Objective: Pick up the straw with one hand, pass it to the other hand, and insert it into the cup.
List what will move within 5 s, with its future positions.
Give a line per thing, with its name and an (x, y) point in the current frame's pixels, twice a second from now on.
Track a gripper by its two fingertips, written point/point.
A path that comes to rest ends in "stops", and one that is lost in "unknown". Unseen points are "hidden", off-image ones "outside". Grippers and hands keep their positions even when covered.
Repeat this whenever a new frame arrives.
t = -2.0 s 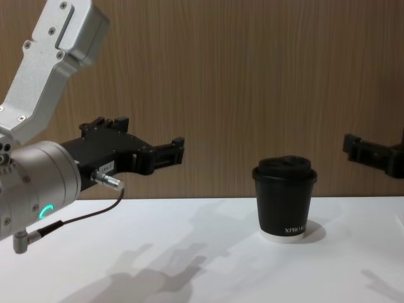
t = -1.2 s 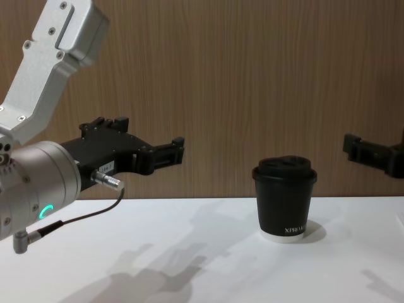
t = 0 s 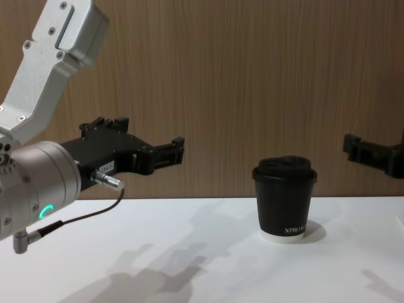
right gripper: (350, 143)/(403, 135) (350, 145)/(403, 137) (357, 165)/(403, 157) (374, 185)/(403, 177) (393, 214)/(403, 206) (398, 239)/(403, 232) (400, 247)/(403, 239) (403, 253)/(403, 246) (403, 259)/(403, 252) (402, 264)/(403, 257) (401, 266)/(403, 258)

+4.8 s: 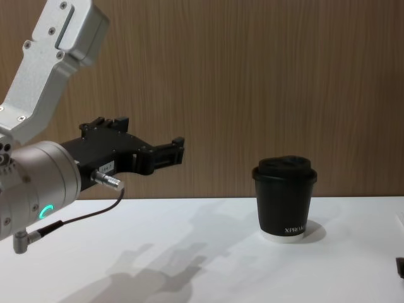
white straw: (401, 220) (401, 220) hidden (387, 237) (387, 224) (388, 204) (388, 183) (386, 111) (383, 39) (381, 29) (371, 22)
right gripper: (401, 266)/(403, 258) outside outside outside outside outside outside outside outside outside (403, 38)/(403, 36)

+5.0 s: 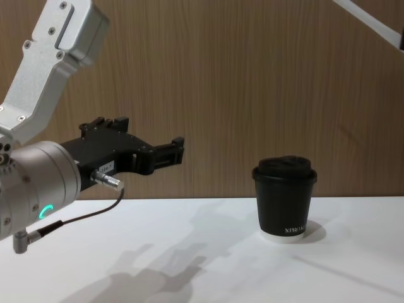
white straw: (371, 22) (357, 23) (348, 23) stops
left gripper: (179, 144)/(123, 124) (179, 144)/(123, 124) (187, 138)/(131, 121) (213, 110)/(158, 103) (238, 82)/(185, 85) (245, 52)/(193, 66) (247, 21)/(197, 46) (237, 35)/(191, 61) (237, 45)/(192, 71) (254, 30)/(207, 57) (270, 8)/(222, 35)
right gripper: (403, 38)/(403, 36) (386, 33)/(391, 29) (378, 32)/(384, 28) (377, 32)/(382, 27) stops

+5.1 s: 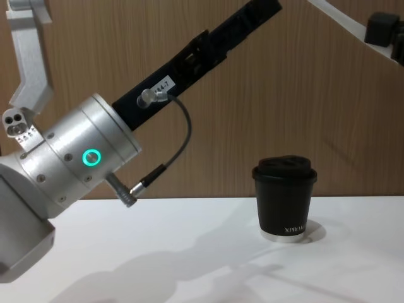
white straw: (346, 21) (346, 21) (346, 21) (344, 20) (336, 19) (328, 18) (320, 21) (310, 28) (299, 33) (278, 56) (248, 68)
left gripper: (273, 3)/(225, 31) (279, 1)/(236, 14) (282, 0)/(247, 2) (279, 0)/(257, 0) (271, 0)/(263, 0) (269, 0)/(265, 0) (268, 0)/(265, 0) (268, 0)/(265, 0) (271, 2)/(267, 3) (270, 17)/(263, 20) (250, 46)/(243, 47)
right gripper: (375, 31)/(381, 27) (375, 31)/(381, 27) (375, 31)/(381, 27) (375, 31)/(381, 27) (375, 31)/(381, 27) (375, 31)/(381, 26) (373, 32)/(380, 25) (365, 36)/(381, 20) (352, 45)/(384, 12) (347, 51)/(392, 6) (347, 51)/(392, 6)

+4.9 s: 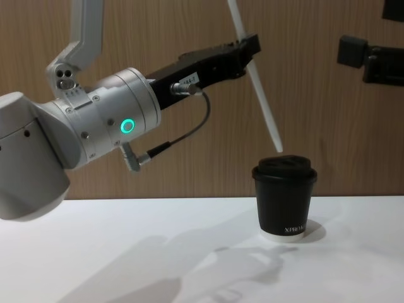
white straw: (252, 68) (230, 69) (237, 60) (244, 64) (251, 68) (255, 73) (256, 79) (259, 85) (260, 88) (260, 92) (263, 145)
left gripper: (254, 44)/(247, 45) (234, 54)/(227, 55) (241, 47)/(234, 47) (248, 50)/(241, 50) (255, 53)/(249, 53) (260, 57)/(254, 58) (261, 64)/(255, 64) (264, 69)/(258, 69) (265, 72)/(258, 73) (266, 76)/(260, 76) (276, 77)/(258, 78)

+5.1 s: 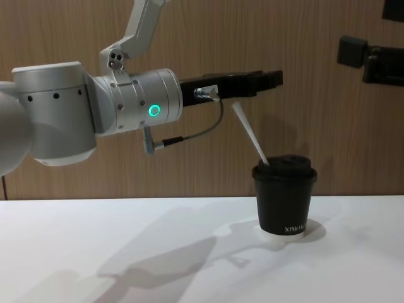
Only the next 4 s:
left gripper: (278, 78)/(258, 78) (290, 78)/(251, 78) (299, 85)/(258, 82) (307, 91)/(264, 87) (310, 94)/(267, 91) (312, 98)/(269, 96) (313, 102)/(269, 100) stops
right gripper: (347, 51)/(392, 6) (347, 51)/(392, 6) (336, 36)/(384, 3) (321, 22)/(370, 0) (286, 8)/(334, 0) (264, 0)/(312, 0) outside outside outside

